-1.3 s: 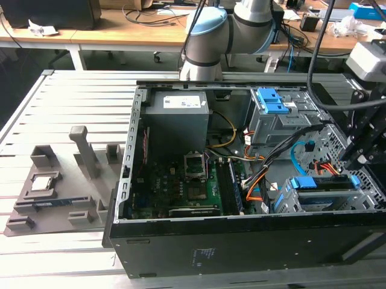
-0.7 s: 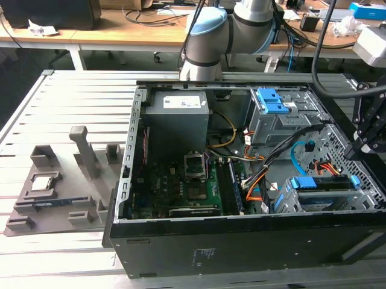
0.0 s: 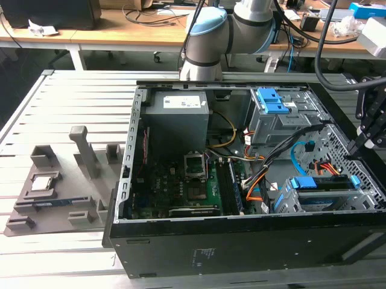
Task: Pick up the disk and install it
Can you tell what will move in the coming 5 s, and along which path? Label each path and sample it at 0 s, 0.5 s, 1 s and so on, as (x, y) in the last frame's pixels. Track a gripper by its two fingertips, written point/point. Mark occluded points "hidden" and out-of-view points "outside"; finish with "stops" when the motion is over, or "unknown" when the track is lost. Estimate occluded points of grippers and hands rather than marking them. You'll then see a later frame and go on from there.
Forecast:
gripper: (358, 147)/(359, 147) (359, 147)/(359, 147) (359, 147)/(359, 147) (359, 147)/(359, 147) (353, 141)/(360, 151) (343, 137)/(349, 147) (335, 135)/(341, 144) (322, 132)/(327, 141) (312, 134)/(317, 143) (308, 138)/(314, 147) (308, 141)/(311, 146)

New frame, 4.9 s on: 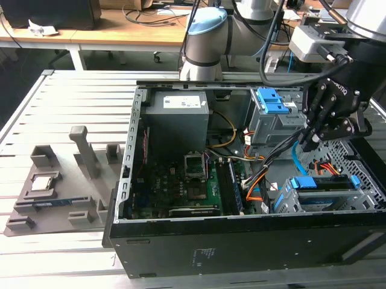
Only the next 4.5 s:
blue SATA cable: (300, 157) (301, 158) (302, 159) (306, 161) (310, 163) (312, 163) (312, 163) (312, 164) stops
gripper: (307, 140)/(312, 147) (309, 142)/(311, 145) (311, 147)/(313, 150) (325, 155)/(327, 158) (328, 164)/(330, 167) (331, 167)/(333, 170) (331, 169)/(333, 172) (331, 171)/(333, 174) (330, 170)/(334, 175) (335, 160)/(340, 167)

